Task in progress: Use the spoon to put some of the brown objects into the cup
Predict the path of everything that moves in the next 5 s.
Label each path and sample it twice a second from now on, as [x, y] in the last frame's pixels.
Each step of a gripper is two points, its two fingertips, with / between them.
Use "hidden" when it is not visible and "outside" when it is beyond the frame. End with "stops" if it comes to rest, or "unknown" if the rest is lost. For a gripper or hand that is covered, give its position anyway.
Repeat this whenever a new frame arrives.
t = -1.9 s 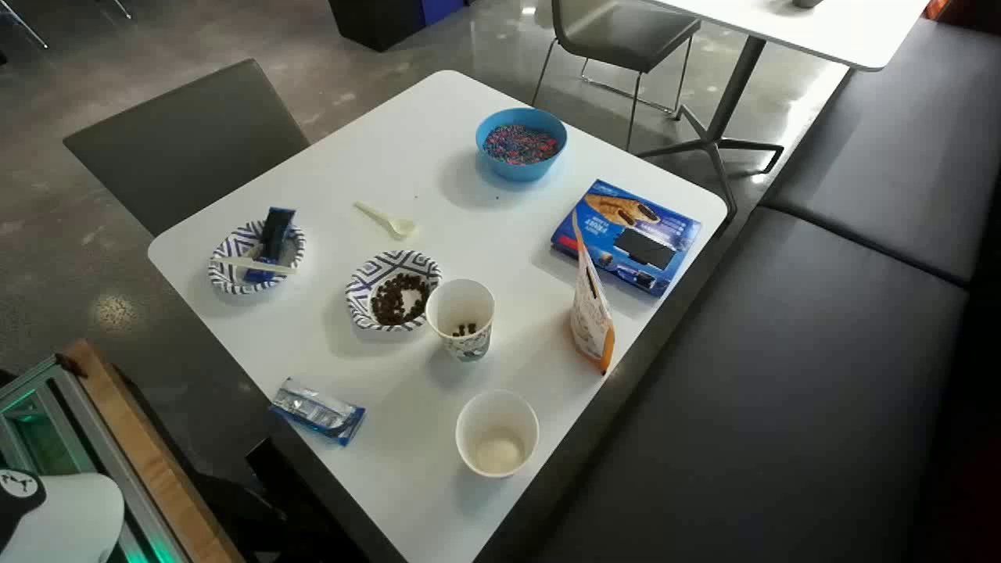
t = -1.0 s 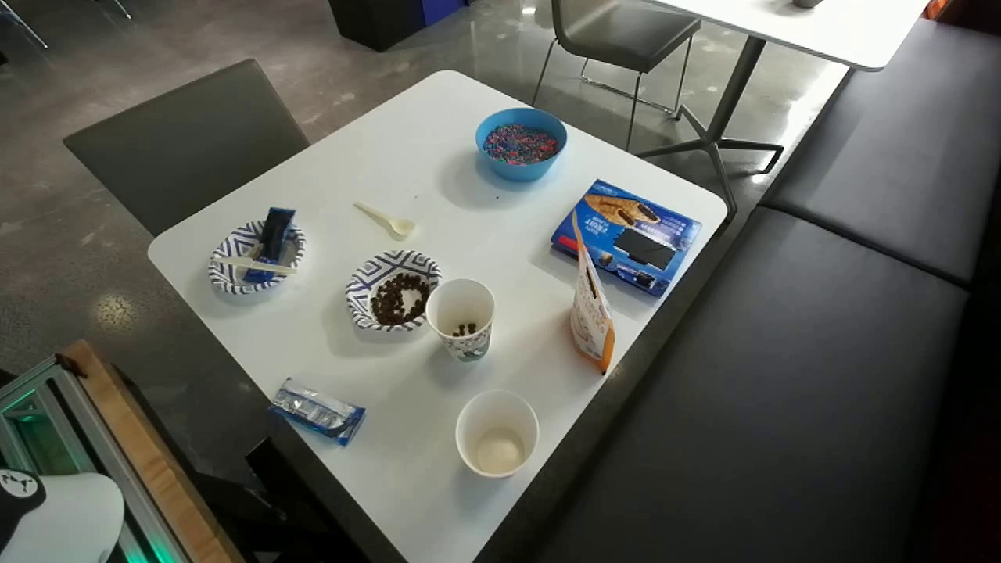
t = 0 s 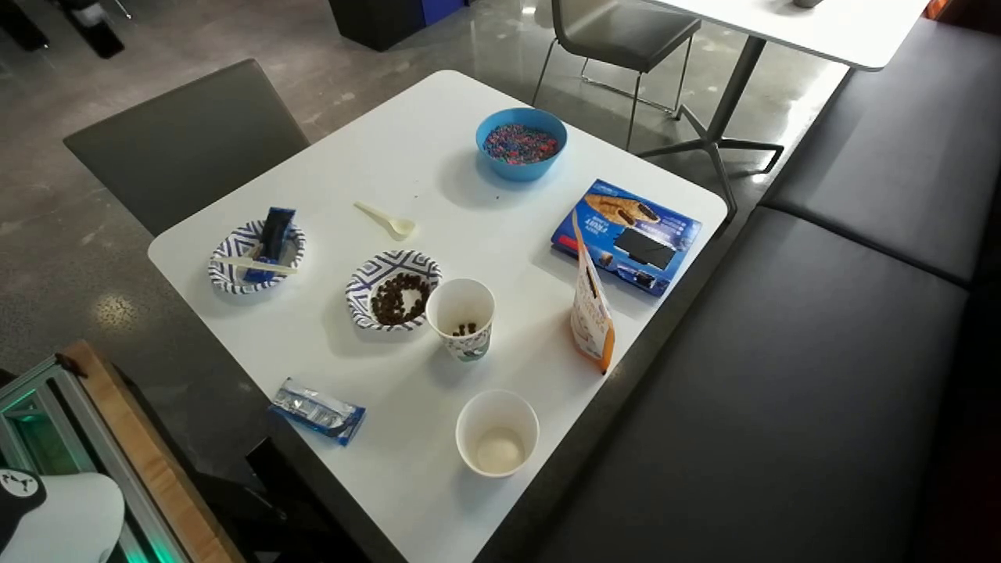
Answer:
gripper: [115, 54]/[44, 49] [255, 58]/[194, 85] [358, 93]/[305, 132] [397, 98]/[349, 140] [397, 98]/[351, 139] [396, 117]/[359, 154] [403, 141]/[370, 173] [404, 171]/[372, 200] [404, 186]/[372, 214] [399, 203]/[377, 222] [399, 203]/[381, 219]

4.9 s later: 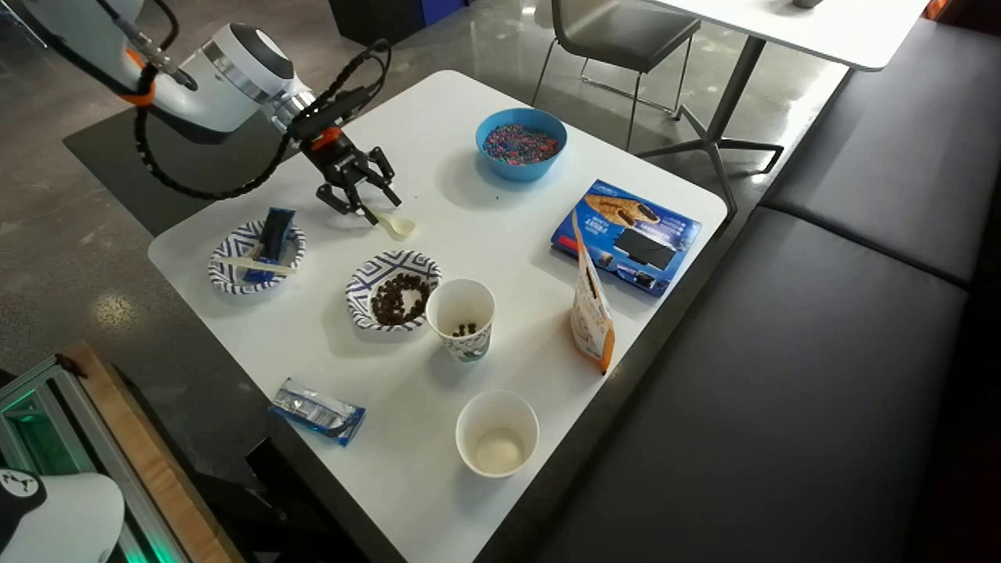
cream plastic spoon: [388, 221] [388, 221] [378, 223] [367, 227] [355, 248] [357, 226] [353, 223] [354, 227] [357, 233] [363, 251] [370, 255]
gripper: [399, 203]/[379, 220] [396, 208]/[384, 219] [389, 207]/[385, 211] [371, 221]/[365, 225] [361, 250]/[355, 255] [358, 212]/[352, 218] [355, 216]/[349, 221] [354, 218]/[348, 224] [356, 223]/[351, 229] [360, 241]/[354, 247] [370, 242]/[364, 248]

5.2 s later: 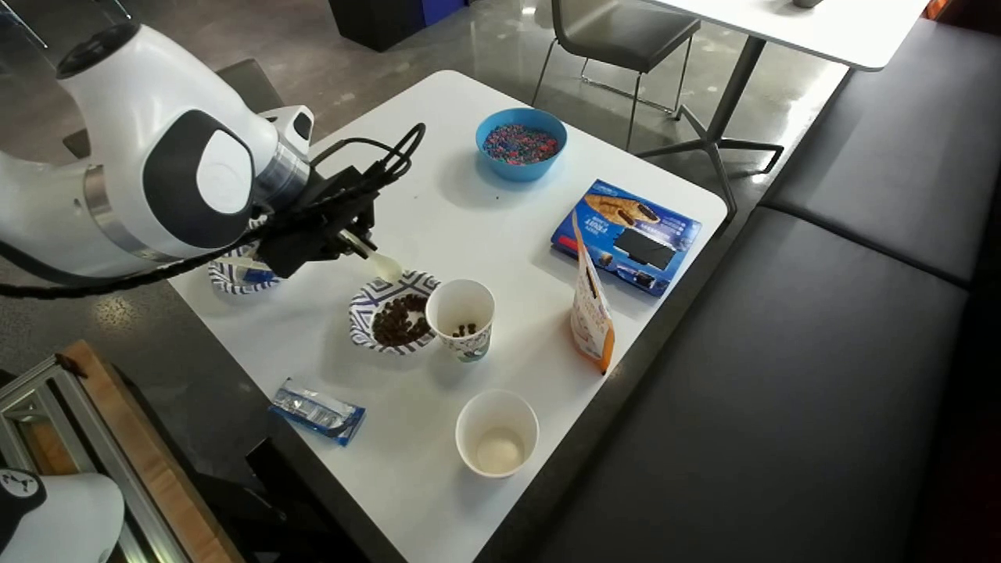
cream plastic spoon: [372, 258] [368, 261] [370, 260] [373, 268] [376, 275] [385, 286] [393, 296] [400, 301] [390, 287] [372, 265] [355, 242]
patterned paper bowl of brown pieces: [397, 311] [399, 313] [399, 313] [398, 312] [398, 312] [398, 315] [404, 321] [411, 330] [406, 319] [396, 297] [386, 277]
printed paper cup: [461, 319] [461, 319] [461, 319] [461, 319] [462, 320] [464, 322] [471, 326] [481, 332] stops
small cluster of brown pieces: [404, 322] [404, 324] [404, 324] [404, 323] [404, 323] [405, 327] [410, 334] [417, 340] [413, 328] [403, 307] [394, 286]
gripper: [371, 246]/[365, 252] [368, 252]/[361, 258] [371, 248]/[365, 254] [374, 257]/[368, 263] [374, 261]/[367, 267] [377, 272]/[370, 278] [385, 280]/[379, 285] [392, 288]/[386, 293] [391, 285]/[385, 291] [372, 261]/[366, 267] [352, 234]/[347, 241]

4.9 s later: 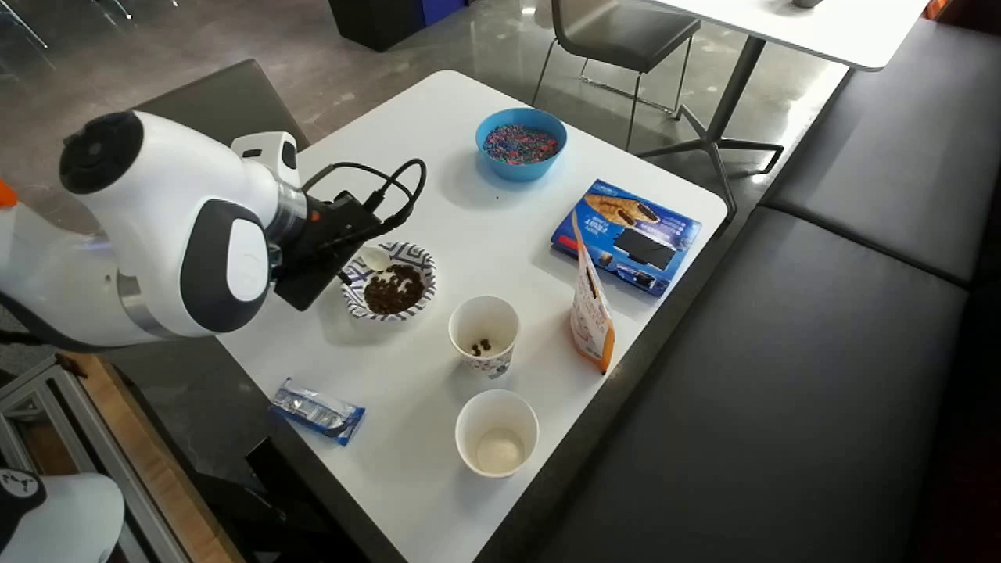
cream plastic spoon: [358, 249] [346, 225] [345, 239] [346, 242] [347, 233] [349, 225] [350, 224] [355, 227] [364, 230] [369, 235] [371, 240]
patterned paper bowl of brown pieces: [388, 281] [380, 263] [378, 260] [378, 260] [378, 260] [378, 259] [378, 255] [378, 252] [381, 253] stops
small cluster of brown pieces: [396, 291] [388, 273] [386, 269] [386, 269] [386, 269] [386, 268] [386, 265] [386, 263] [389, 264] stops
gripper: [356, 241]/[351, 247] [344, 215]/[340, 221] [340, 231]/[335, 238] [343, 239]/[338, 245] [344, 226]/[339, 232] [346, 214]/[341, 221] [347, 219]/[342, 225] [354, 221]/[349, 226] [364, 225]/[359, 231] [371, 228]/[365, 234] [373, 235]/[368, 241]

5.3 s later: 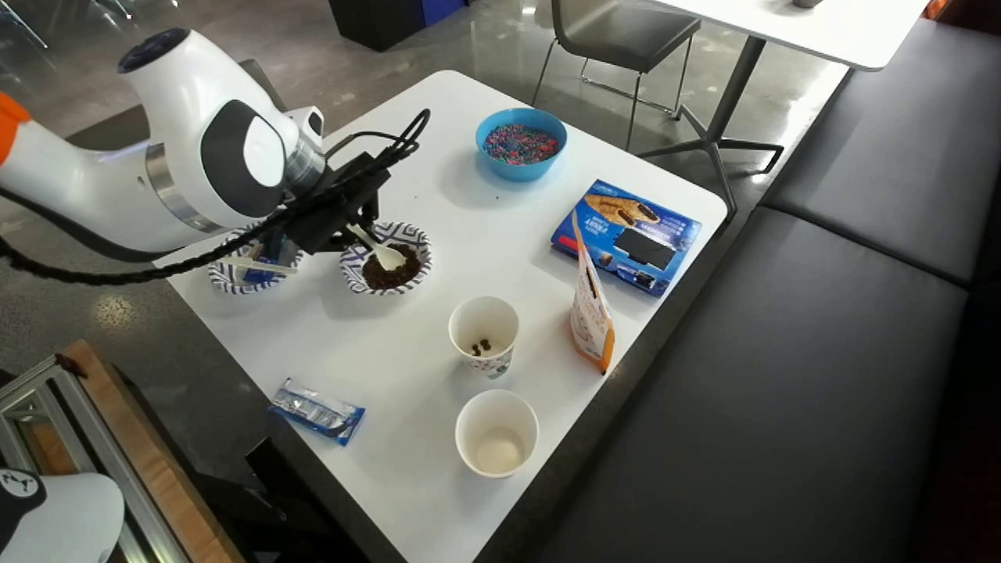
cream plastic spoon: [372, 244] [377, 247] [377, 249] [372, 249] [357, 246] [336, 242] [327, 237] [322, 232] [344, 244] [369, 269] [391, 284]
small cluster of brown pieces: [396, 271] [400, 271] [400, 273] [397, 274] [385, 271] [367, 269] [359, 267] [355, 265] [375, 276] [397, 305] [416, 320]
gripper: [375, 240]/[370, 246] [379, 242]/[374, 248] [381, 243]/[376, 249] [376, 248]/[371, 254] [361, 243]/[355, 249] [342, 240]/[336, 247] [330, 234]/[324, 241] [331, 233]/[325, 241] [355, 240]/[348, 248] [379, 267]/[371, 274] [400, 278]/[392, 285]

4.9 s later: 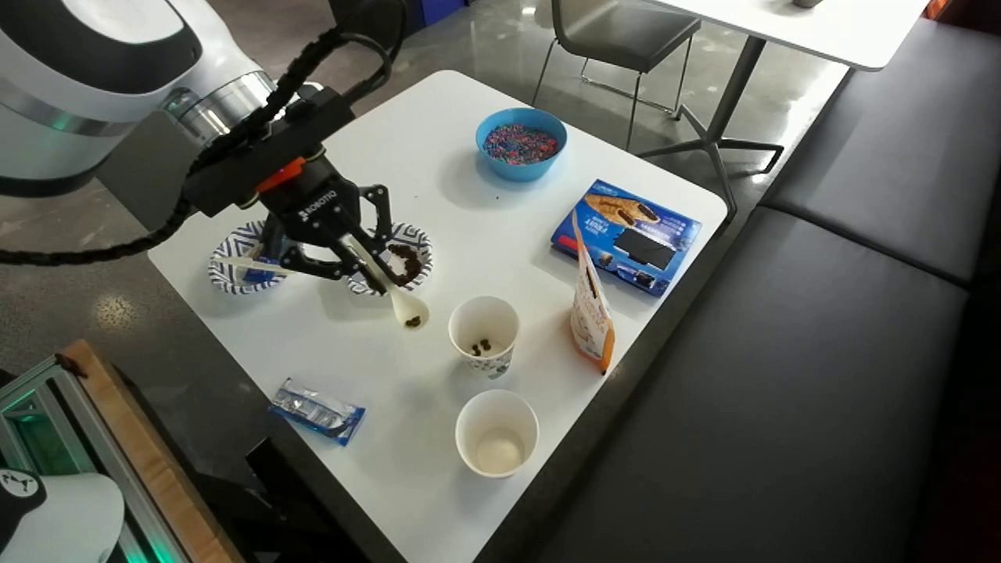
cream plastic spoon: [388, 286] [412, 271] [427, 277] [441, 281] [455, 285] [466, 287] [469, 284] [478, 278] [486, 278] stops
small cluster of brown pieces: [413, 322] [437, 307] [446, 314] [457, 318] [469, 321] [478, 324] [476, 323] [484, 317] [490, 316] [488, 321] [485, 327]
gripper: [397, 280]/[388, 287] [421, 263]/[412, 270] [432, 270]/[423, 277] [445, 281]/[436, 286] [460, 274]/[451, 279] [477, 279]/[468, 283] [475, 274]/[468, 278] [485, 269]/[478, 273] [496, 265]/[489, 269] [491, 277]/[485, 280] [492, 282]/[487, 284]

